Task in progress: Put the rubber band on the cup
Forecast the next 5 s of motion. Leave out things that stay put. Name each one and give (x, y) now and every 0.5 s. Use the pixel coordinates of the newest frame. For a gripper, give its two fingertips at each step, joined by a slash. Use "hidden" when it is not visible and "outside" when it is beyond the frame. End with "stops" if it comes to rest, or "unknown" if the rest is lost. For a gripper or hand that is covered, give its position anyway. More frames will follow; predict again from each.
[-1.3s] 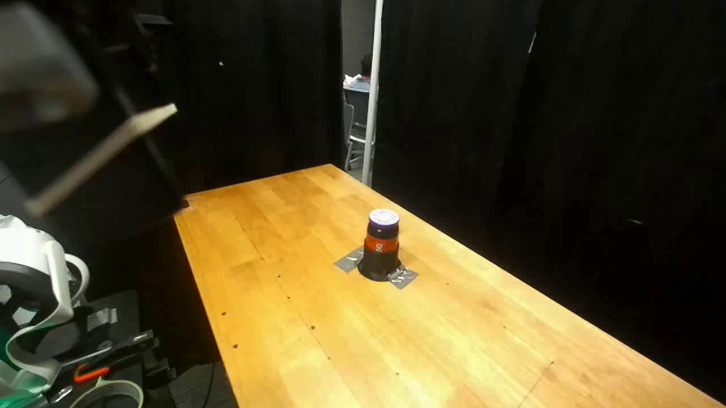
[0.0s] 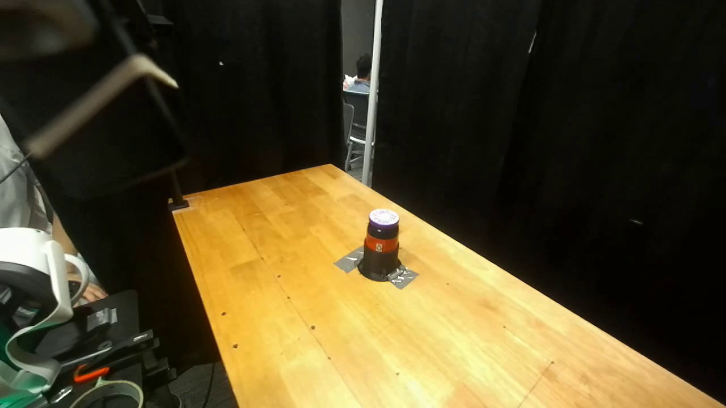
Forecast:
tan rubber band: (104, 102) (263, 99) (340, 142) (372, 178) (383, 204) (386, 219) (394, 223) (396, 225) (394, 228) (386, 229) (381, 231)
gripper: (143, 184)/(174, 144) (311, 110)/(272, 123) (366, 153)/(330, 152) (396, 192)/(365, 181) (398, 215)/(371, 198) (399, 230)/(373, 213) (407, 233)/(380, 218) (412, 233)/(385, 219) (410, 238)/(383, 223) (401, 241)/(374, 225) (396, 243)/(369, 226)

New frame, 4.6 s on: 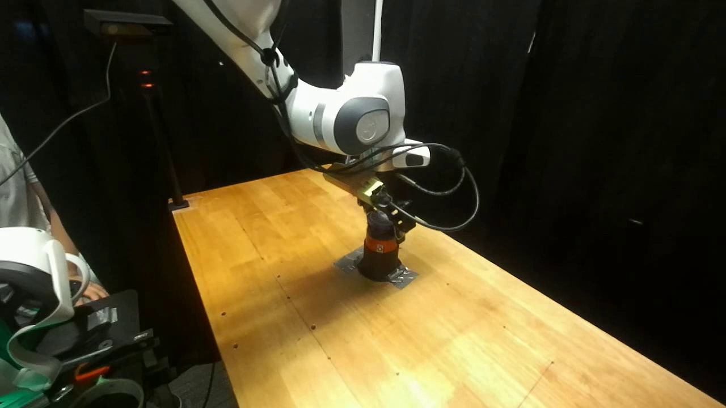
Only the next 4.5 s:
gripper: (400, 241)/(373, 225) (395, 244)/(369, 226) (389, 254)/(362, 234) (381, 261)/(366, 249) (370, 253)/(368, 251) (367, 254)/(364, 252) (363, 248)/(360, 245) (366, 236)/(363, 234) (366, 230)/(363, 227) (367, 227)/(364, 224)

